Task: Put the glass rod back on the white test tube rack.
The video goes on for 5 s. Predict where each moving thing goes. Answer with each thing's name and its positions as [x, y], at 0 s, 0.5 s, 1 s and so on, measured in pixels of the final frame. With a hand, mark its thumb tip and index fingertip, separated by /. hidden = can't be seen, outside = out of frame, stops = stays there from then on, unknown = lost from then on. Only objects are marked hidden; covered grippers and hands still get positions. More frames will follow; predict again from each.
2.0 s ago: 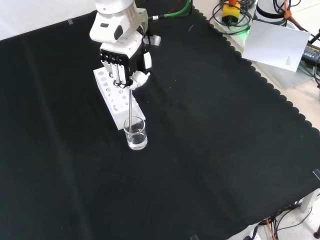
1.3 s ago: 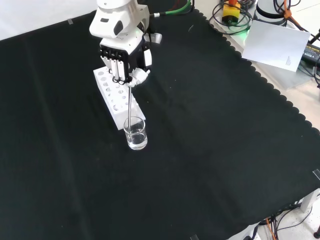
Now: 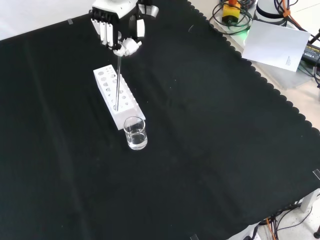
glass rod: [118, 81] [113, 74] [105, 62] [99, 53] [95, 49] [93, 40] [94, 37] [97, 36] [101, 34] [114, 32] [115, 29]
white five-fingered robot hand: [122, 53]/[118, 53] [117, 45]/[111, 45] [109, 34]/[103, 34] [102, 25]/[97, 25] [98, 19]/[93, 19] [96, 9]/[91, 10] [98, 7]/[92, 7] [100, 5]/[95, 5] [105, 3]/[100, 3] [118, 1]/[113, 1] [121, 0]/[115, 0]

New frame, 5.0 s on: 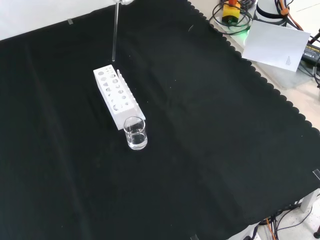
glass rod: [115, 29] [115, 37] [113, 40] [115, 42] [115, 43] [114, 44] [113, 49] [112, 54] [111, 60] [109, 66] [109, 69]
white five-fingered robot hand: [121, 0]/[115, 0] [118, 7]/[113, 7] [117, 10]/[111, 10] [118, 12]/[113, 13] [119, 14]/[114, 14] [117, 15]/[111, 16] [115, 20]/[110, 20] [114, 25]/[108, 26] [112, 33]/[106, 33] [109, 42]/[103, 42] [108, 45]/[102, 47]

